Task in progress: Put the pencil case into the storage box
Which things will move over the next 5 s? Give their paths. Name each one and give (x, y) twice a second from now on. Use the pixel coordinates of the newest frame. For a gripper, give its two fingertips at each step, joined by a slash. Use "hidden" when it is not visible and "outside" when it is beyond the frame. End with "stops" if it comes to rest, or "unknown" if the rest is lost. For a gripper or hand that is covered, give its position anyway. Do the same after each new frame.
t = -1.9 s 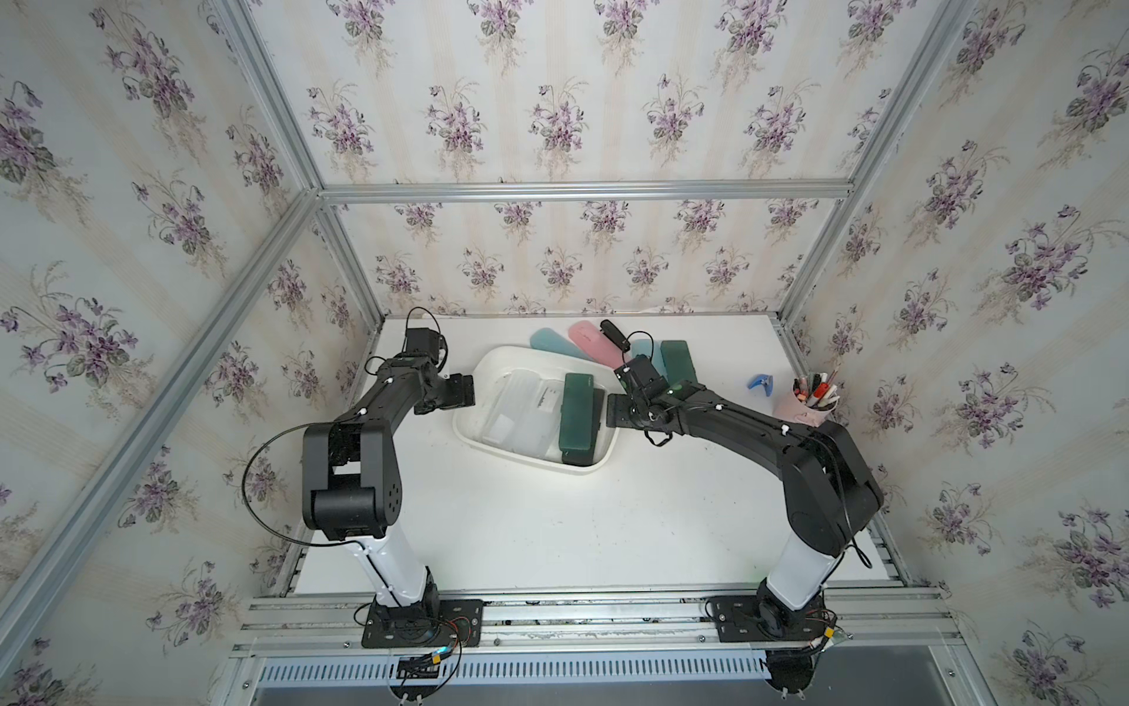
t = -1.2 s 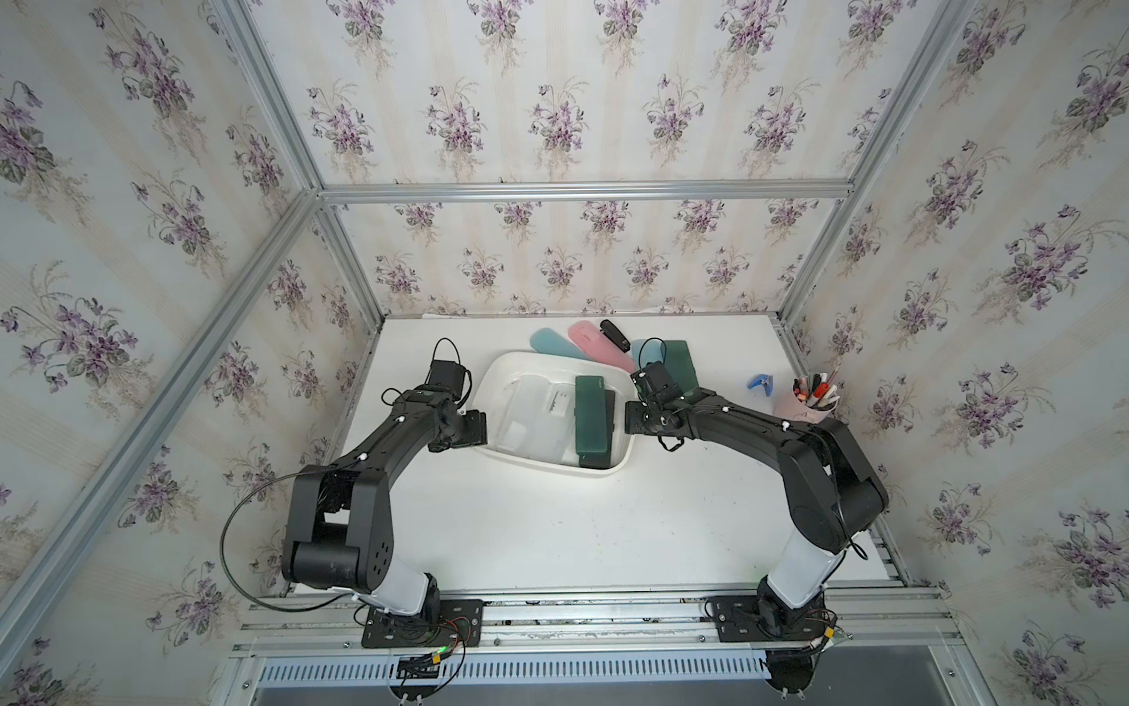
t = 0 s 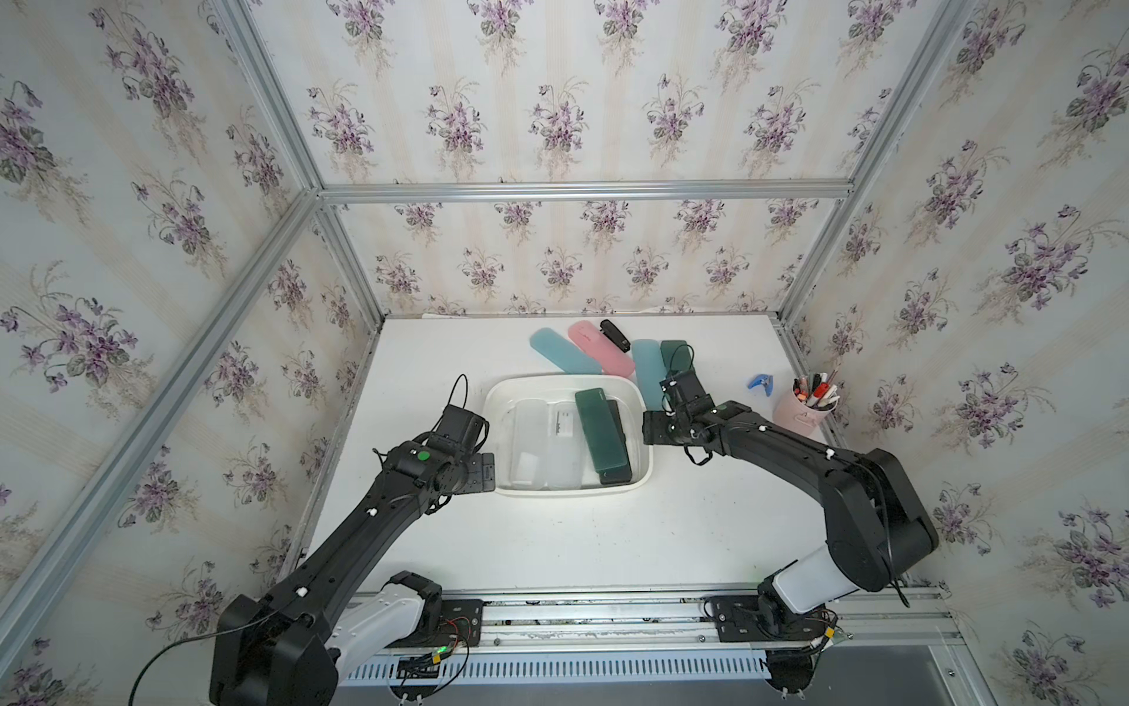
dark green pencil case: (681, 372) (681, 372) (681, 372) (683, 372) (690, 375) (675, 381) (624, 387) (561, 413) (567, 429) stops
robot's left gripper: (438, 478)/(486, 474) (442, 436)/(490, 434) (451, 438)/(497, 438) (452, 441)/(498, 442) (453, 443)/(498, 444) (452, 444)/(497, 446) stops
robot's right gripper: (643, 429)/(677, 430) (676, 367)/(711, 370) (669, 367)/(701, 366) (665, 368)/(695, 367) (672, 378)/(700, 377) (675, 375)/(703, 376) (606, 391)/(635, 390) (537, 415)/(566, 412) (553, 435)/(583, 432) (555, 429)/(592, 426) (612, 382)/(654, 383)

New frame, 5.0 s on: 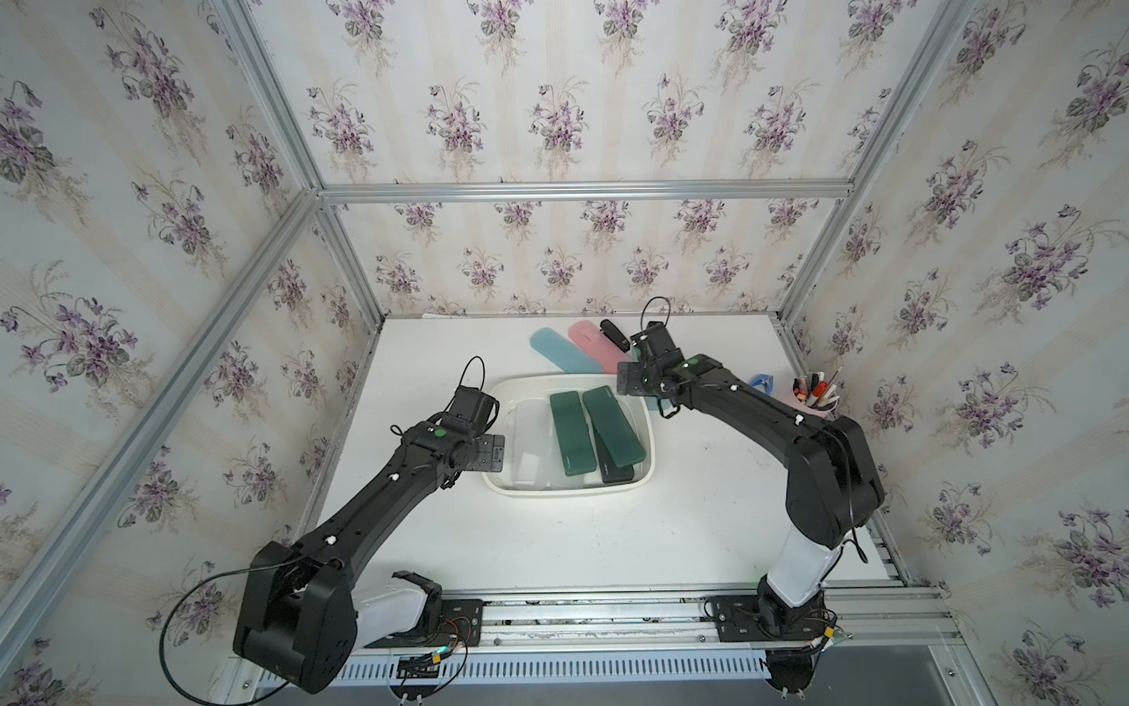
light blue pencil case: (651, 374) (651, 374) (660, 374) (672, 375) (669, 373) (640, 372) (565, 414) (548, 428) (543, 436) (538, 441) (536, 443)
robot's right gripper: (621, 379)/(664, 380) (639, 367)/(676, 364) (646, 380)/(683, 377) (659, 385)/(687, 384) (660, 387)/(689, 388) (626, 381)/(657, 379) (543, 433)/(575, 428) (527, 440)/(560, 438) (529, 446)/(566, 444) (548, 441)/(589, 438) (584, 404)/(621, 400)

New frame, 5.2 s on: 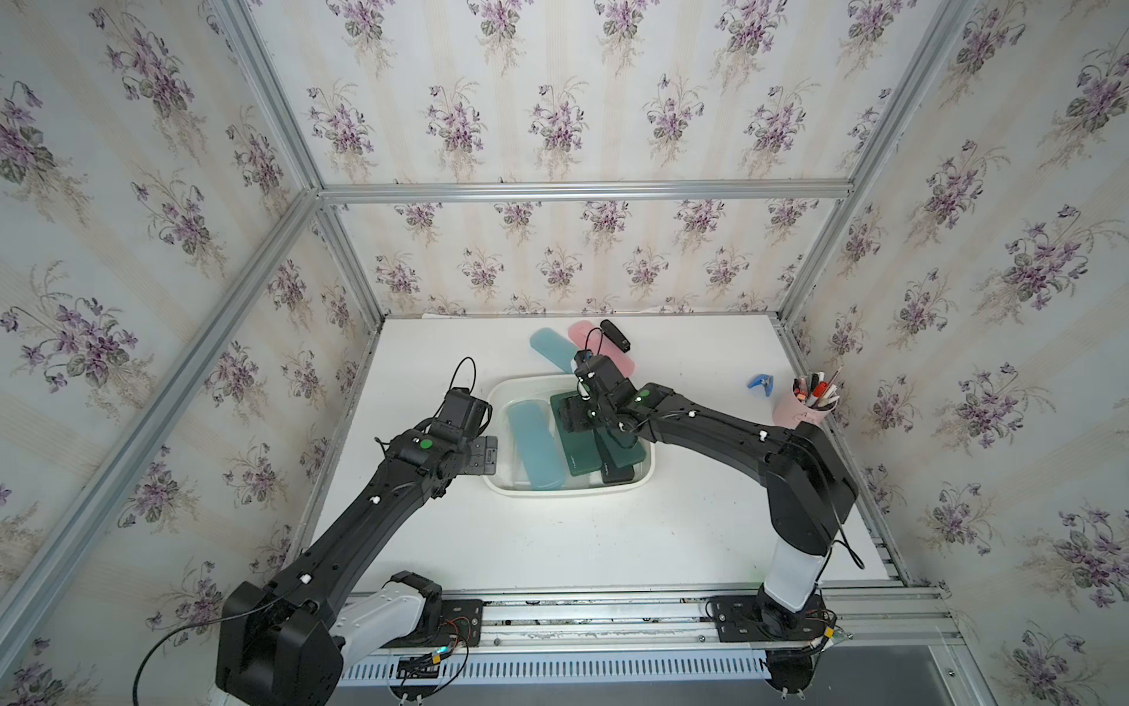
white storage box: (566, 434) (566, 434) (566, 434) (566, 434) (566, 434) (557, 435) (540, 437) (522, 439) stops
dark green pencil case: (575, 432) (580, 432) (584, 432) (584, 432) (583, 432) (574, 434) (558, 436) (542, 438) stops
dark green pencil case: (612, 427) (614, 427) (617, 427) (617, 427) (617, 427) (609, 429) (594, 432) (579, 436) stops
light blue pencil case: (536, 443) (536, 443) (536, 443) (536, 443) (536, 443) (528, 444) (512, 446) (496, 448) stops
pink pencil case: (602, 348) (602, 348) (602, 348) (602, 348) (602, 348) (601, 348) (600, 349) (600, 349) (601, 349) (603, 348) (628, 379)
robot's left gripper: (439, 451)/(486, 453) (434, 457)/(482, 458) (434, 459)/(482, 461) (445, 416)/(493, 418) (456, 413)/(499, 418) (437, 437)/(480, 439) (403, 442)/(448, 438) (405, 442)/(450, 437) (406, 442)/(451, 438) stops
robot's right gripper: (558, 413)/(590, 406) (524, 437)/(553, 427) (527, 430)/(558, 421) (588, 367)/(622, 363) (630, 353)/(661, 352) (618, 377)/(646, 377) (597, 357)/(626, 353) (607, 360)/(635, 348) (602, 363)/(628, 352) (604, 368)/(628, 357) (636, 416)/(663, 407)

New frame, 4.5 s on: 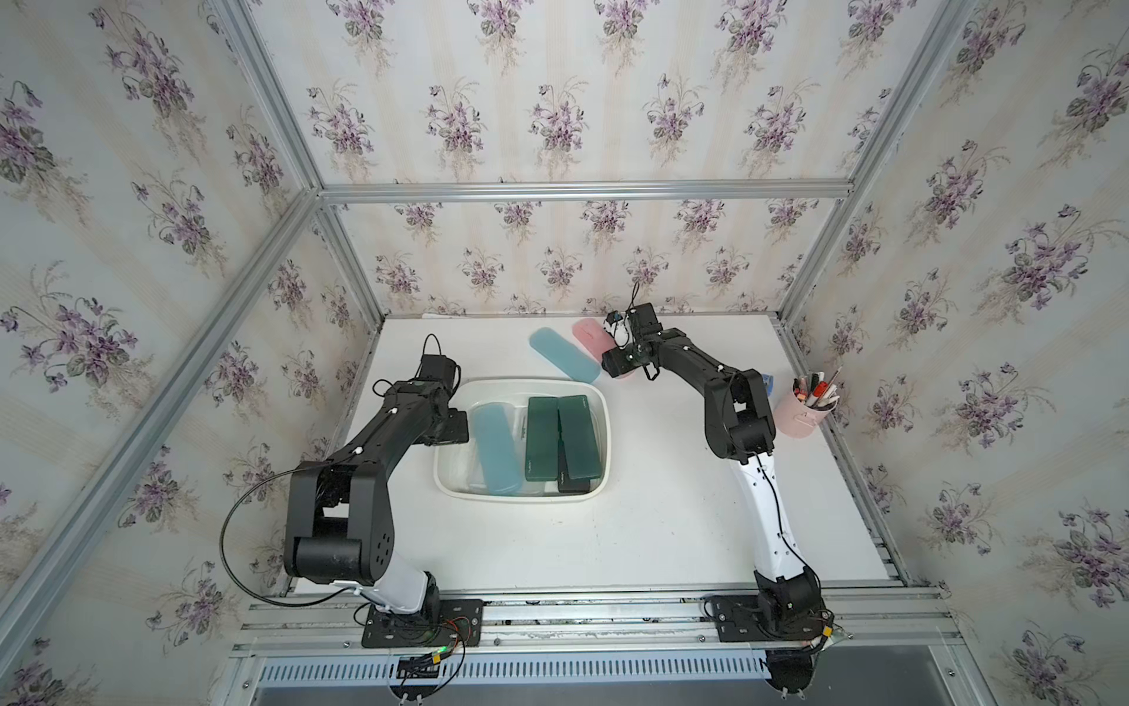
white storage box: (522, 439) (523, 439) (524, 439) (552, 437) (569, 436) (579, 434) stops
dark green pencil case: (542, 438) (542, 438) (543, 438) (568, 435) (585, 432) (595, 432) stops
dark green pencil case: (579, 436) (579, 436) (580, 436) (604, 432) (621, 429) stops
light blue pencil case: (496, 448) (497, 448) (499, 448) (526, 448) (544, 446) (554, 445) stops
pink pencil case: (603, 348) (628, 379) (653, 410) (663, 414) (676, 412) (684, 418) (645, 411) (603, 402) (554, 425) (552, 439) (549, 439)
robot's left gripper: (410, 441)/(454, 436) (415, 440)/(459, 436) (438, 441)/(481, 439) (472, 447)/(514, 448) (485, 442)/(527, 445) (494, 440)/(536, 444) (480, 421)/(526, 425) (443, 431)/(490, 431) (431, 443)/(478, 441) stops
robot's right gripper: (604, 368)/(628, 357) (636, 416)/(663, 407) (648, 435)/(685, 428) (647, 425)/(683, 417) (664, 423)/(694, 419) (669, 426)/(700, 425) (676, 405)/(709, 406) (604, 405)/(636, 402) (536, 436)/(568, 427) (537, 448)/(569, 438) (536, 452)/(576, 439)

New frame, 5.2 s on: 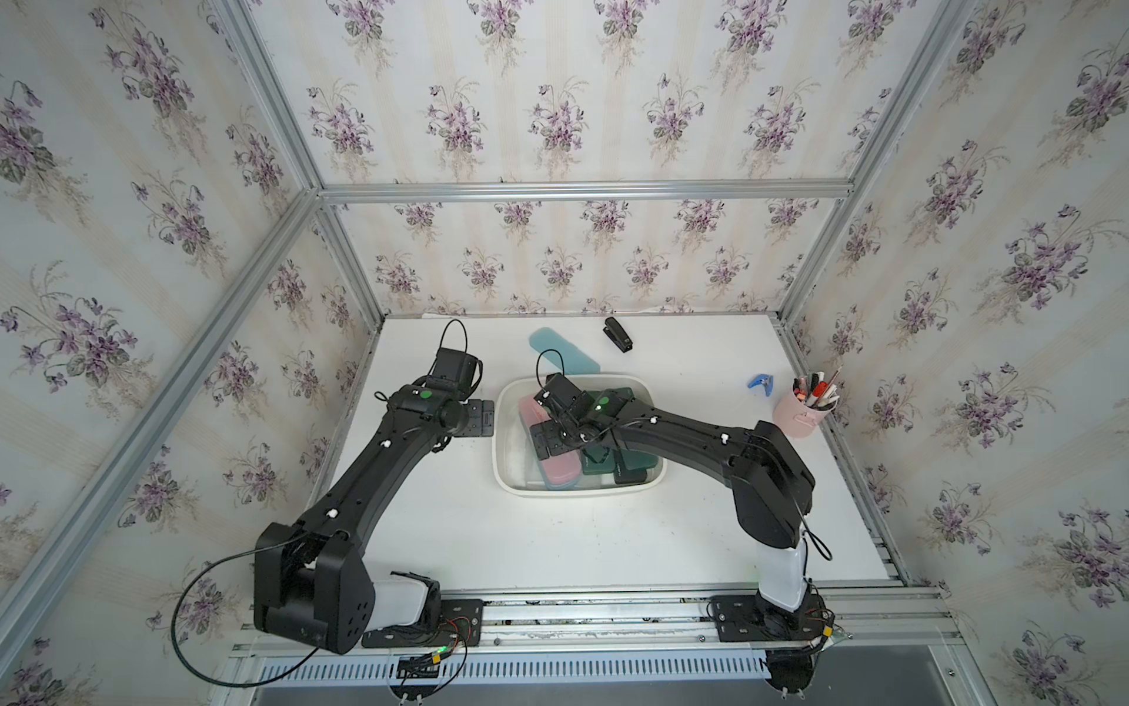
light blue pencil case: (564, 353) (564, 353) (564, 353) (564, 353) (566, 353) (563, 354) (562, 353) (583, 348) (589, 348) (599, 348) (605, 362)
robot's left gripper: (438, 422)/(484, 421) (488, 336)/(528, 340) (529, 348)/(565, 350) (527, 365)/(562, 361) (488, 368)/(527, 364) (477, 381)/(517, 377) (474, 385)/(514, 382) (474, 384)/(513, 381) (474, 385)/(513, 382) (471, 387)/(511, 384) (467, 396)/(508, 392)
robot's right gripper: (538, 442)/(579, 430) (616, 407)/(658, 404) (633, 409)/(673, 405) (610, 335)/(646, 325) (575, 345)/(598, 325) (561, 374)/(580, 351) (565, 373)/(580, 356) (585, 365)/(602, 351) (590, 361)/(609, 348) (593, 343)/(614, 330) (610, 383)/(634, 370)

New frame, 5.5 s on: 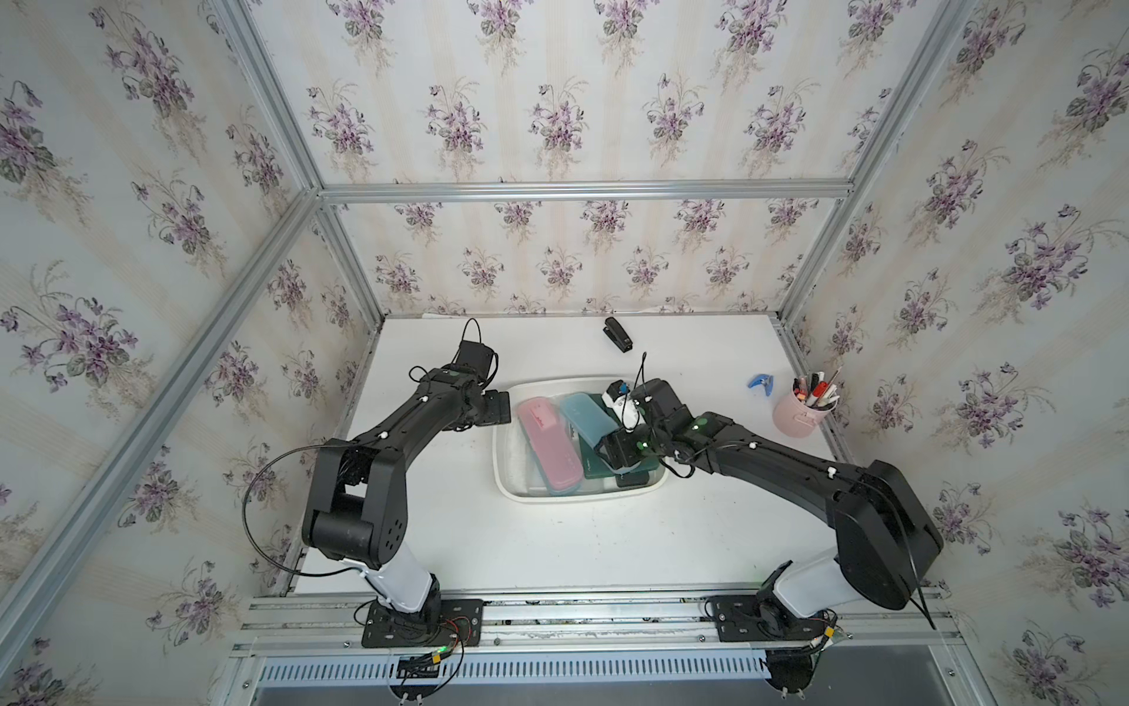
light blue pencil case: (595, 427) (561, 432) (549, 434) (580, 429) (622, 427) stops
robot's left gripper: (462, 420)/(503, 415) (458, 425)/(500, 420) (457, 425)/(499, 420) (469, 428)/(511, 425) (477, 447)/(520, 452) (477, 451)/(519, 459) (482, 434)/(523, 442) (484, 428)/(525, 438) (454, 419)/(501, 422) (408, 443)/(453, 438) (423, 413)/(465, 413)
robot's right gripper: (596, 449)/(623, 436) (558, 451)/(587, 438) (546, 452)/(576, 438) (574, 450)/(605, 437) (618, 447)/(650, 439) (615, 445)/(649, 435) (616, 444)/(655, 433) (616, 445)/(656, 434) (664, 420)/(707, 422) (710, 417)/(752, 424) (715, 409)/(759, 413)

